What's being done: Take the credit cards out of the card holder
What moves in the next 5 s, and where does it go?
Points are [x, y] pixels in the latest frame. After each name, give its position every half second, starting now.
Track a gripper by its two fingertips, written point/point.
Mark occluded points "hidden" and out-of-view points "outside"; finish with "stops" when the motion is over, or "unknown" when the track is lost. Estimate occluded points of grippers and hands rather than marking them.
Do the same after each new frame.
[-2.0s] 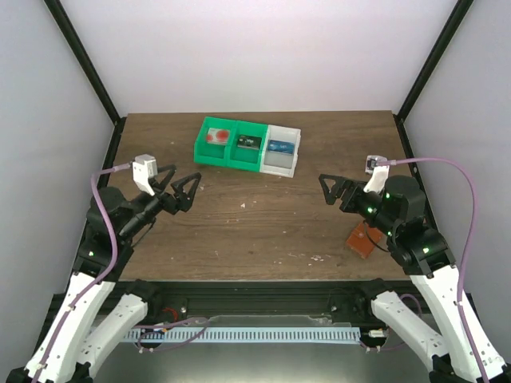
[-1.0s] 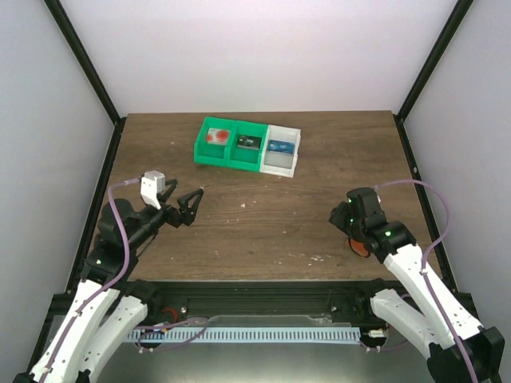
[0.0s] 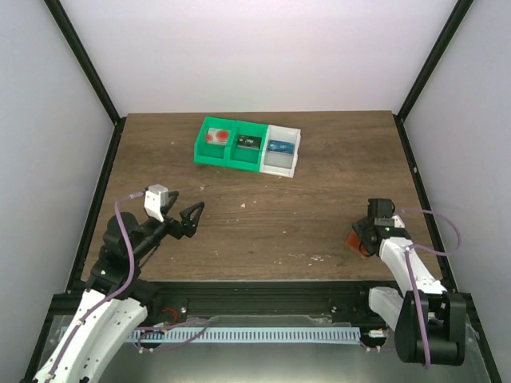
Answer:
brown leather card holder: [363, 239] [339, 222] [334, 222] [329, 222] [325, 222] [324, 222] [321, 220] [297, 221] [282, 220] [260, 225] [257, 227]
robot's left gripper: [179, 193]/[203, 204] [180, 193]/[204, 204] [180, 193]/[204, 204] [181, 193]/[205, 205] [184, 194]/[206, 204] [200, 199]/[216, 206] [214, 209]/[224, 211] [224, 220]/[233, 220] [234, 222]/[242, 220] [237, 224]/[243, 222] [241, 230]/[244, 229]
robot's right gripper: [362, 226]/[369, 239] [338, 212]/[345, 221] [334, 210]/[347, 220] [334, 219]/[344, 228] [333, 221]/[333, 221] [331, 215]/[339, 220] [326, 217]/[333, 222] [296, 224]/[302, 227] [291, 217]/[299, 221] [266, 223]/[273, 224] [267, 227]/[275, 230]

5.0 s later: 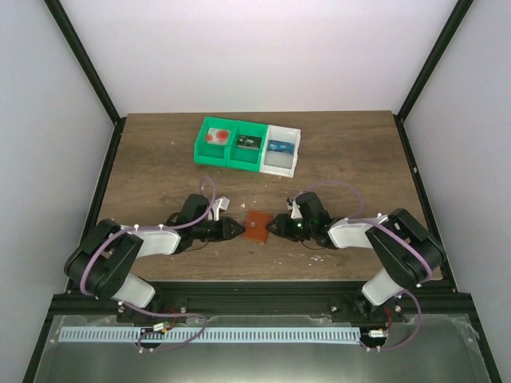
brown leather card holder: [257, 227] [256, 226] [254, 226] [254, 225] [255, 227] [258, 229] [258, 230] [256, 232] [260, 234] [265, 236] [268, 237]
robot's left gripper: [241, 230]/[245, 229] [244, 225]/[246, 225] [246, 231]/[246, 231] [246, 231]/[248, 231] [250, 218]/[256, 218] [252, 231]/[257, 232] [251, 231]/[255, 232] stops
robot's right gripper: [266, 227]/[275, 230] [260, 227]/[268, 230] [260, 226]/[266, 229] [263, 226]/[263, 226] [265, 230]/[265, 230] [265, 230]/[265, 230] [263, 231]/[264, 231] [263, 232]/[264, 232] [266, 233]/[267, 233] [265, 230]/[278, 231] [262, 237]/[276, 237]

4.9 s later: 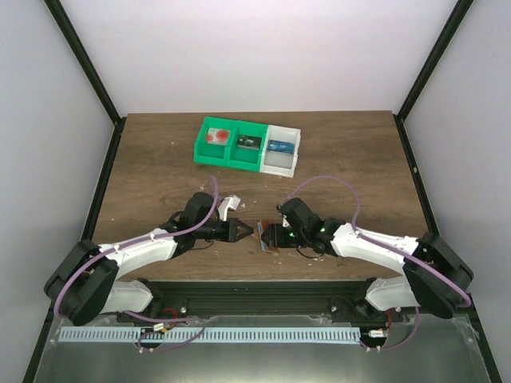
brown leather card holder: [268, 237] [270, 237] [271, 237] [271, 237] [268, 237] [264, 237] [258, 237] [256, 237] [257, 237] [260, 237] [262, 236]
black credit card: hidden [270, 236] [269, 237] [266, 238] [260, 238] [255, 238] [254, 239] [254, 239] stops
robot's left gripper: [253, 230]/[253, 230] [251, 231]/[251, 231] [246, 234]/[246, 234] [242, 235]/[242, 235] [234, 233]/[239, 233] [245, 225]/[252, 226] [254, 231]/[254, 231] [253, 225]/[257, 225] [240, 228]/[243, 228] [241, 232]/[244, 232] [245, 230]/[249, 229]
robot's right gripper: [262, 238]/[277, 238] [269, 235]/[283, 235] [283, 231]/[296, 232] [292, 237]/[297, 238] [290, 240]/[290, 240] [287, 240]/[287, 240] [275, 227]/[284, 228] [262, 229]/[276, 229] [253, 231]/[269, 230] [264, 226]/[271, 226] [277, 225]/[277, 225]

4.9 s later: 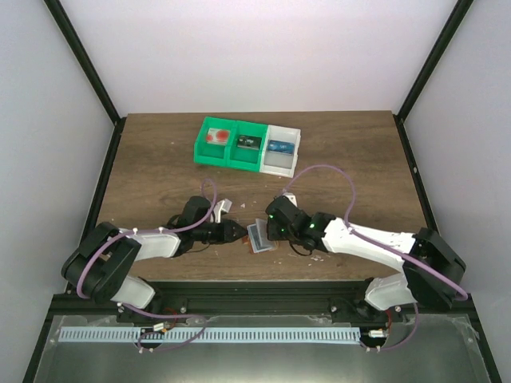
robot's left gripper: [244, 232]/[248, 231] [251, 225]/[254, 224] [261, 232]/[262, 231] [269, 231]/[270, 231] [271, 230]/[273, 230] [261, 228]/[263, 227] [246, 236]/[249, 236] [248, 238]/[250, 237] [257, 239]/[258, 238] [258, 246]/[260, 245] [253, 243]/[254, 243]
robot's right gripper: [273, 225]/[274, 225] [280, 230]/[280, 230] [281, 233]/[281, 233] [279, 234]/[285, 234] [270, 226]/[270, 226] [279, 244]/[279, 244] [282, 249]/[282, 249] [280, 247]/[281, 247] [261, 226]/[262, 226] [252, 225]/[252, 225] [266, 238]/[267, 238]

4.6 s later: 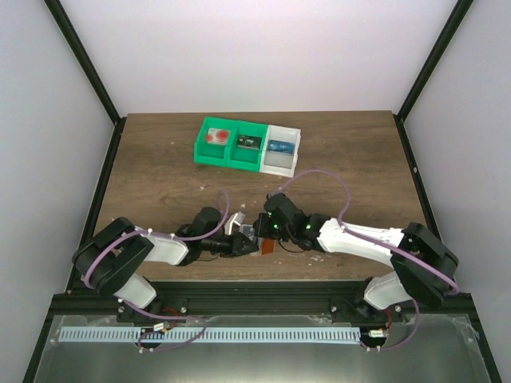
black credit card: [249, 239] [250, 239] [250, 239] [251, 239] [251, 239] [252, 239] [252, 239] [254, 239] [262, 239] [271, 239] [265, 240]
robot's left gripper: [257, 248]/[258, 248] [249, 240]/[251, 239] [246, 243]/[246, 243] [246, 247]/[246, 247] [243, 239]/[243, 239] [244, 242]/[244, 242] [245, 242]/[245, 242] [245, 242]/[245, 242] [245, 242]/[245, 242] [243, 241]/[247, 241] [245, 237]/[248, 237]
robot's right gripper: [254, 225]/[254, 225] [269, 243]/[271, 244] [261, 240]/[265, 241] [259, 241]/[262, 242] [259, 241]/[262, 241] [258, 240]/[261, 241] [259, 241]/[261, 241] [263, 241]/[263, 241] [272, 240]/[272, 240] [279, 241]/[279, 241] [272, 242]/[272, 242]

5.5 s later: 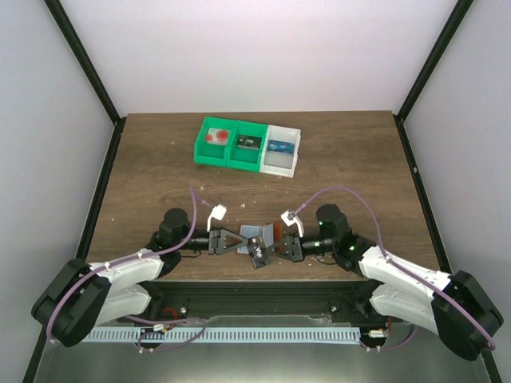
black credit card: [258, 251] [259, 253] [258, 252] [253, 223] [246, 153] [248, 137] [250, 134] [250, 138] [249, 140] stops
robot's left gripper: [247, 240]/[247, 241] [244, 240]/[246, 242] [246, 241]/[246, 241] [237, 219]/[237, 219] [231, 148]/[231, 148] [237, 131]/[237, 131] [242, 124]/[242, 124] [243, 127]/[243, 127] [244, 128]/[246, 128] [247, 128]/[252, 127] [244, 122]/[253, 121]
robot's right gripper: [267, 250]/[267, 250] [267, 252]/[267, 252] [267, 252]/[267, 252] [268, 241]/[272, 239] [268, 237]/[281, 234] [271, 237]/[285, 231] [274, 237]/[288, 230] [277, 235]/[291, 229] [277, 235]/[292, 229] [277, 235]/[292, 229] [273, 231]/[286, 230]

